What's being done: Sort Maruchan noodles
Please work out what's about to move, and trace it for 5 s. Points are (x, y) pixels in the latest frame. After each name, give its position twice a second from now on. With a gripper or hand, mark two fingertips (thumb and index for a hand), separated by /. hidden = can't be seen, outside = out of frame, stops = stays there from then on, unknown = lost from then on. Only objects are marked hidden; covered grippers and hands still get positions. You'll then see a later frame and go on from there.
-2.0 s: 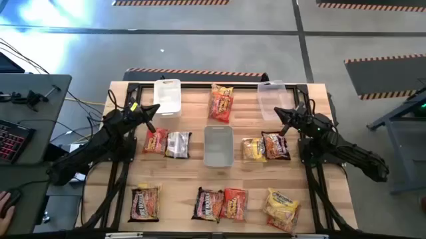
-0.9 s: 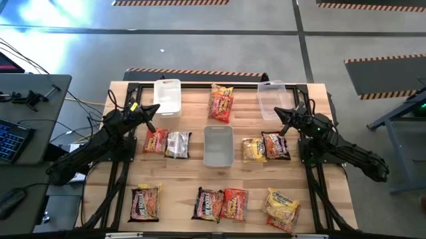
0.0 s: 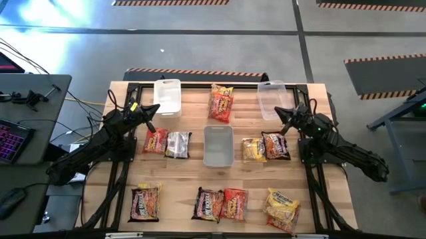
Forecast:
yellow Maruchan noodle packet: (254, 149) (254, 149) (254, 149) (254, 149) (251, 150) (251, 151) (249, 153) (248, 153) (244, 151) (240, 153) (243, 147)
robot's right gripper: (275, 107)/(275, 107) (282, 102)/(282, 102) (259, 117)/(259, 117) (256, 143)/(262, 142) (254, 148)/(260, 147) (255, 148)/(256, 148) (256, 146)/(257, 145) (248, 148)/(258, 147) (246, 147)/(251, 146) (245, 147)/(246, 146) (244, 138)/(244, 138)

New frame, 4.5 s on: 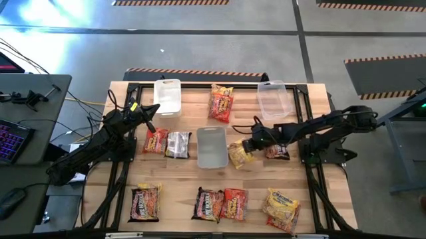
yellow Maruchan noodle packet: (240, 153) (243, 147) (245, 141) (246, 139) (245, 140) (244, 143) (241, 144) (241, 145) stops
robot's right gripper: (245, 147)/(246, 146) (244, 138)/(244, 138) (247, 129)/(248, 128) (243, 130)/(251, 124) (241, 133)/(244, 129) (242, 132)/(242, 132) (240, 135)/(240, 135) (245, 139)/(249, 135) (238, 138)/(243, 132) (240, 142)/(243, 138) (239, 141)/(239, 141)

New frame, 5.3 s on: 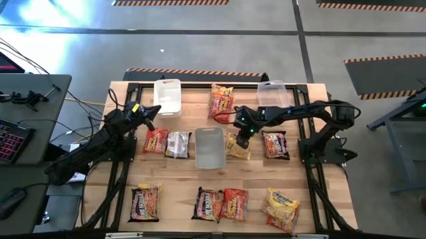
yellow Maruchan noodle packet: (238, 146) (238, 137) (239, 125) (226, 127) (214, 129) (209, 132) (210, 134) stops
robot's left gripper: (161, 106)/(161, 106) (163, 109)/(163, 109) (166, 114)/(167, 114) stops
robot's right gripper: (237, 138)/(237, 138) (235, 130)/(235, 130) (235, 115)/(235, 115) (217, 112)/(217, 112) (208, 124)/(208, 124) (208, 129)/(208, 129) (206, 137)/(207, 131) (207, 134)/(209, 124) (211, 135)/(212, 127) (212, 131)/(212, 131) (212, 132)/(212, 132)

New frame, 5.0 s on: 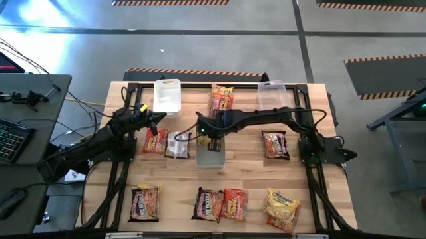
robot's left gripper: (167, 114)/(167, 114) (167, 114)/(167, 114) (167, 114)/(167, 114) (167, 114)/(167, 114) (167, 114)/(167, 114) (167, 114)/(167, 114) (167, 114)/(167, 114) (167, 114)/(167, 114) (170, 121)/(170, 121) (171, 121)/(171, 121) (172, 112)/(172, 112)
robot's right gripper: (212, 132)/(212, 132) (211, 128)/(211, 128) (210, 128)/(210, 128) (211, 129)/(212, 123) (220, 125)/(221, 117) (220, 134)/(220, 133) (223, 132)/(223, 132) (225, 131)/(225, 131) (221, 133)/(221, 133) (225, 121)/(225, 121) (230, 107)/(234, 105)

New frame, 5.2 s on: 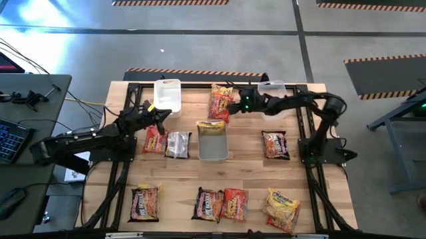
red noodle packet: (220, 108) (216, 107) (219, 105) (223, 103) (246, 90) (247, 92) (237, 106) (237, 109) (236, 110) (239, 108) (250, 99)
yellow Maruchan noodle packet: (222, 97) (221, 97) (226, 97) (232, 97) hidden hidden (236, 98) stops
robot's right gripper: (225, 107)/(233, 106) (218, 110)/(225, 108) (218, 108)/(220, 107) (223, 102)/(224, 101) (249, 85)/(250, 82) (247, 89)/(247, 86) (236, 104)/(237, 101) (235, 103)/(240, 95) (233, 113)/(237, 105) (235, 110)/(236, 107) (239, 100)/(240, 99)

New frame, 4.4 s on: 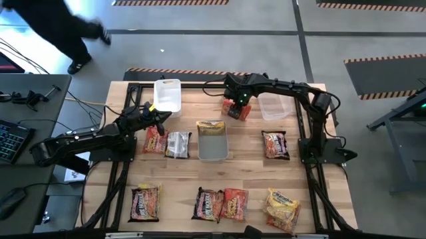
red noodle packet: (236, 110) (248, 101) (260, 93) (272, 84) (268, 85) stops
hand on the right: outside outside outside (299, 220)/(298, 211) (301, 218)/(300, 210) (303, 217)/(302, 208) (304, 218)/(304, 210) (306, 226)/(307, 218) outside outside outside
robot's right gripper: (234, 111)/(237, 106) (235, 103)/(236, 103) (265, 87)/(265, 86) (269, 85)/(269, 84) (267, 83)/(267, 82) (267, 85)/(268, 80) (268, 87)/(269, 80) (269, 81)/(270, 76) (244, 76)/(244, 76) (213, 74)/(213, 74) (193, 79)/(193, 79)

